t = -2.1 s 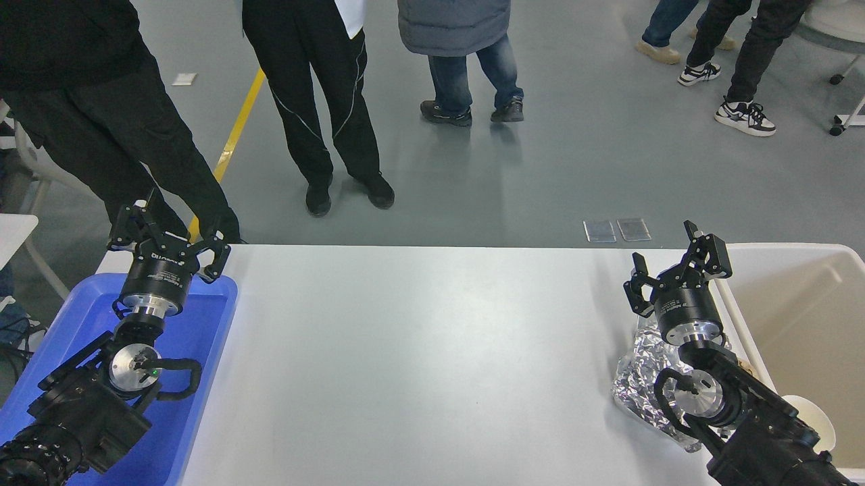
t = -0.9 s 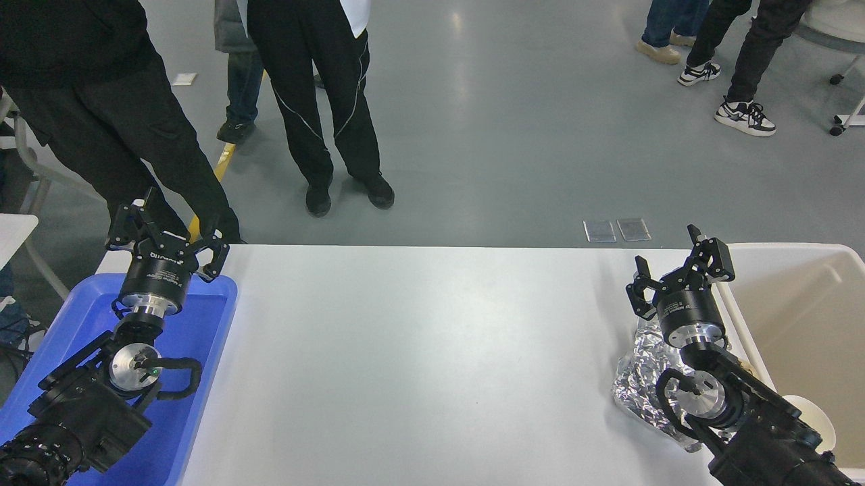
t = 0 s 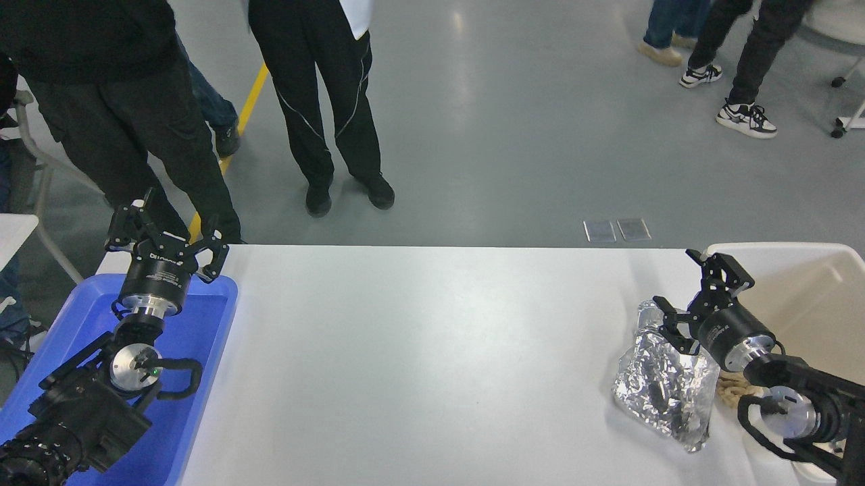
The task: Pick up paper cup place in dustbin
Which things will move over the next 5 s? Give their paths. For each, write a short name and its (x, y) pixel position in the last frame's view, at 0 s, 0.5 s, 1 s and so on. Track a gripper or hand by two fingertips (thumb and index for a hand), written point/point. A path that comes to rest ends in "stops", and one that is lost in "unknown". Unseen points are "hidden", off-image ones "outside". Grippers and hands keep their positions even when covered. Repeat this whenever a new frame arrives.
robot's right gripper: (683, 254)/(655, 298) (660, 244)/(669, 294) (659, 267)/(702, 304) (630, 247)/(690, 260) (656, 199)/(727, 203) (669, 165)/(741, 182) (730, 182)/(817, 189) (776, 232)/outside (839, 363)/outside (852, 387)/outside (829, 406)/outside

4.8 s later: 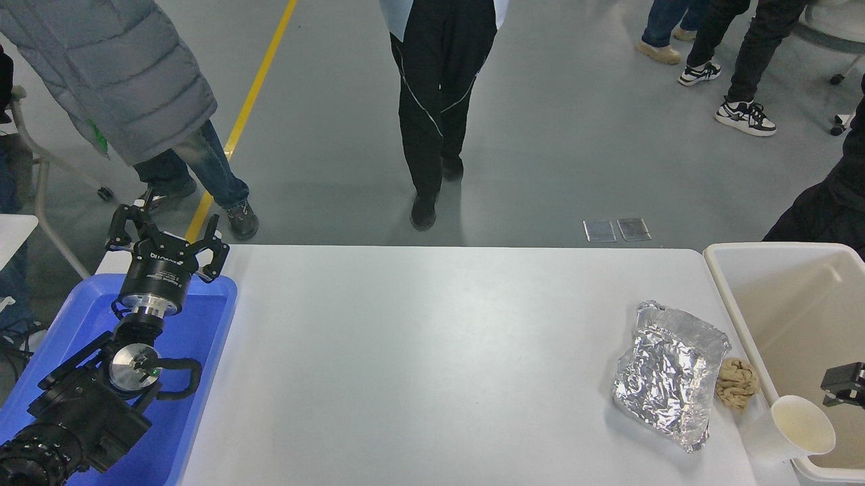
white paper cup: (788, 429) (788, 429) (788, 429) (787, 430) (784, 428) (781, 405) (797, 336) (827, 228) (841, 216) (862, 252) hidden
bystander's hand: outside outside outside outside outside outside (193, 34)/(189, 48) (149, 43)/(138, 54) (170, 42)/(164, 51) (168, 40)/(158, 50) (172, 38)/(166, 49)
robot's right gripper: (837, 402)/outside (823, 417)/outside (808, 428)/(864, 459) (817, 440)/(835, 450) (820, 455)/(820, 455) (818, 433)/(818, 433) (837, 358)/(837, 358) outside outside outside outside

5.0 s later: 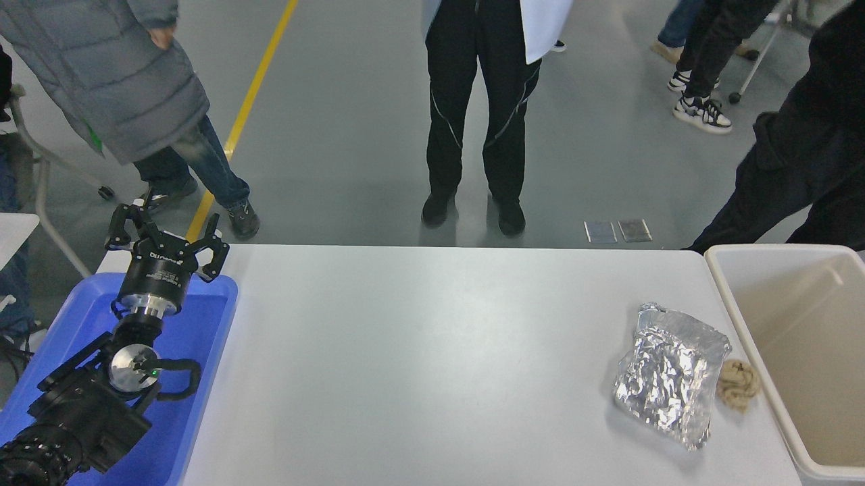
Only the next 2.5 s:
robot's right gripper: outside outside outside outside outside (764, 290)/(822, 330)

